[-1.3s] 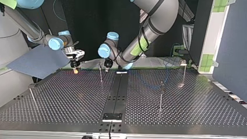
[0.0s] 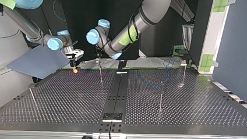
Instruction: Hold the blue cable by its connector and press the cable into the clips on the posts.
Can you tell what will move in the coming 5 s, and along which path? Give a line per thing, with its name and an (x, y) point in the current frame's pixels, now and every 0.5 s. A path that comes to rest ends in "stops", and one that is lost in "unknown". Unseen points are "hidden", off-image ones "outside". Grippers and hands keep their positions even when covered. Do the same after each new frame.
robot's left gripper: (98, 60) (100, 62) (102, 62) (103, 62) (104, 63) (105, 62) (104, 61) (103, 61) (106, 62) (108, 61) (112, 59)

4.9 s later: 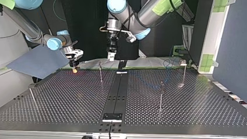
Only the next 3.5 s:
robot's left gripper: (111, 59) (116, 55) (123, 47) (124, 45) stops

